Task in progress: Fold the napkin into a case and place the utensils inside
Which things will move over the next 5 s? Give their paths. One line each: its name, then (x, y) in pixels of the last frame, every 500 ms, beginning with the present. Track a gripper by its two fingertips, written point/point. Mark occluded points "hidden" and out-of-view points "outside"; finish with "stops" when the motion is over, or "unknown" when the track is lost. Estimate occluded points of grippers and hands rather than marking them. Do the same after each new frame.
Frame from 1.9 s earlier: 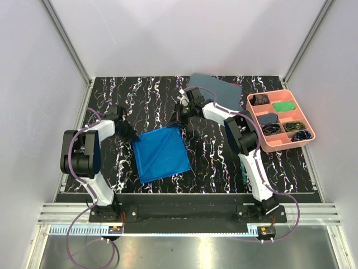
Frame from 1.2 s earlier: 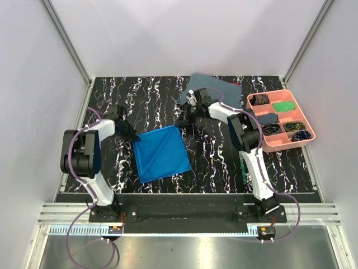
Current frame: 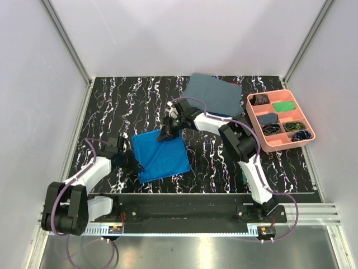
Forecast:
robot's left gripper: (143, 169)/(143, 169) (136, 165)/(142, 160) (131, 142)/(139, 137) (131, 143)/(139, 138) (131, 133)/(135, 130) (138, 135)/(142, 133) (140, 134)/(140, 134) (135, 135)/(135, 135) (134, 137)/(134, 137) (132, 136)/(132, 136) (128, 136)/(130, 135)
robot's right gripper: (158, 141)/(158, 141) (160, 144)/(162, 144) (160, 140)/(166, 140) (155, 150)/(161, 149) (155, 152)/(160, 152) (155, 152)/(160, 151) (155, 152)/(160, 152) (148, 160)/(152, 159) (142, 164)/(145, 165) (138, 174)/(140, 174) (138, 175)/(140, 175)

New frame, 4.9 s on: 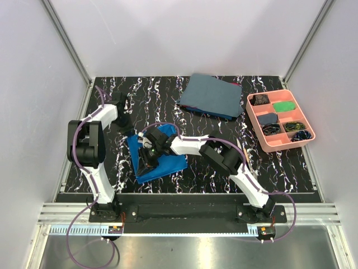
bright blue napkin: (157, 154) (157, 154) (157, 154) (161, 150) (162, 149) (163, 147) stops
robot's left gripper: (130, 136)/(130, 136) (118, 134)/(127, 131) (125, 145)/(133, 141) (131, 150)/(138, 145) (131, 147)/(137, 143) (130, 143)/(132, 142) (132, 141)/(132, 141) (133, 141)/(133, 141) stops
robot's right gripper: (138, 175)/(140, 175) (138, 175)/(140, 175) (141, 176)/(143, 176) (153, 172)/(155, 173) (153, 172)/(155, 172) (151, 168)/(157, 167) (150, 171)/(158, 165) (153, 171)/(158, 166) (154, 170)/(160, 163) (154, 173)/(158, 166) (153, 172)/(156, 166)

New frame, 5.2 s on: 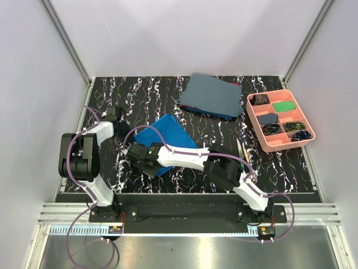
robot's left gripper: (135, 140)/(135, 140) (134, 140)/(134, 140) (135, 139)/(135, 139) (135, 140)/(135, 140) (135, 139)/(135, 139) (132, 142)/(140, 136) (132, 145)/(140, 138) (133, 144)/(140, 138) (131, 146)/(138, 140) stops
robot's right gripper: (153, 173)/(157, 168) (152, 172)/(155, 168) (154, 169)/(158, 164) (159, 171)/(164, 165) (161, 166)/(163, 163) (160, 166)/(160, 166) (159, 162)/(159, 162) (158, 164)/(158, 163) (157, 171)/(162, 166) (154, 171)/(158, 165) (157, 173)/(161, 168)

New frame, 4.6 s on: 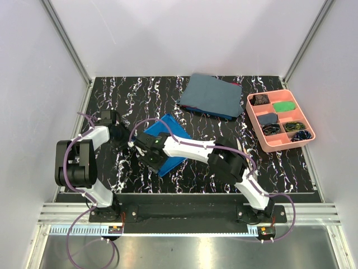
bright blue napkin: (164, 145) (164, 145) (164, 145) (165, 145) (165, 145) (165, 145) (163, 146) (120, 146) (113, 154) (137, 161) (143, 156)
robot's left gripper: (129, 145)/(135, 140) (129, 145)/(135, 139) (129, 146)/(136, 139) (132, 146)/(139, 139) (134, 146)/(140, 139) (136, 143)/(138, 141) (136, 138)/(136, 138) (105, 122)/(105, 122) (123, 122)/(123, 122) (157, 137)/(157, 137) (162, 121)/(173, 117)
robot's right gripper: (156, 172)/(159, 167) (158, 172)/(161, 168) (158, 169)/(158, 169) (157, 163)/(157, 163) (156, 163)/(156, 163) (157, 162)/(157, 162) (155, 161)/(155, 161) (116, 158)/(116, 158) (125, 166)/(125, 166) (161, 174)/(161, 174) (176, 172)/(182, 173)

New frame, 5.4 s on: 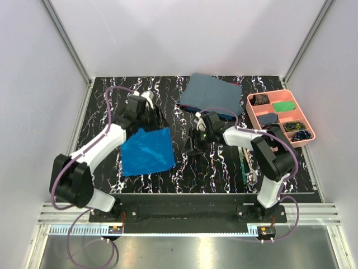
bright blue napkin: (147, 151) (147, 151) (147, 151) (147, 152) (146, 153) (146, 154) (147, 154) (147, 154) (147, 154) (147, 154) (156, 155)
robot's left gripper: (161, 128)/(169, 126) (169, 153)/(180, 153) (171, 159)/(177, 158) (169, 163)/(172, 163) (168, 164)/(170, 164) (169, 166)/(169, 166) (167, 167)/(176, 167) (149, 148)/(161, 145) (134, 146)/(146, 142) (132, 146)/(143, 141) (133, 142)/(144, 136)
robot's right gripper: (183, 152)/(189, 153) (176, 133)/(181, 134) (173, 130)/(178, 132) (171, 129)/(176, 131) (168, 130)/(172, 131) (170, 130)/(170, 130) (170, 130)/(170, 130) (176, 130)/(189, 131) (167, 163)/(178, 164) (171, 169)/(173, 169) (181, 170)/(181, 170)

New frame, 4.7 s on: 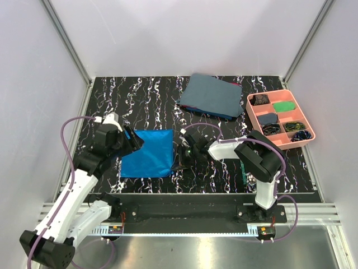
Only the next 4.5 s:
bright blue napkin: (147, 154) (162, 155) (168, 155) (168, 155) (168, 155) (168, 156) (171, 158) (177, 157) (185, 155) (188, 154)
robot's left gripper: (131, 146)/(143, 141) (134, 139)/(145, 134) (126, 138)/(136, 132) (106, 137)/(117, 128) (102, 140)/(114, 130) (102, 141)/(114, 131) (108, 140)/(120, 131) (125, 144)/(133, 137) (137, 144)/(146, 137) (151, 143)/(162, 134)
robot's right gripper: (172, 169)/(172, 169) (194, 168)/(194, 168) (198, 154)/(215, 154) (152, 154)/(161, 152) (141, 164)/(150, 161) (147, 163)/(148, 163) (150, 166)/(150, 166) (162, 153)/(162, 153) (173, 155)/(173, 155) (174, 153)/(174, 153)

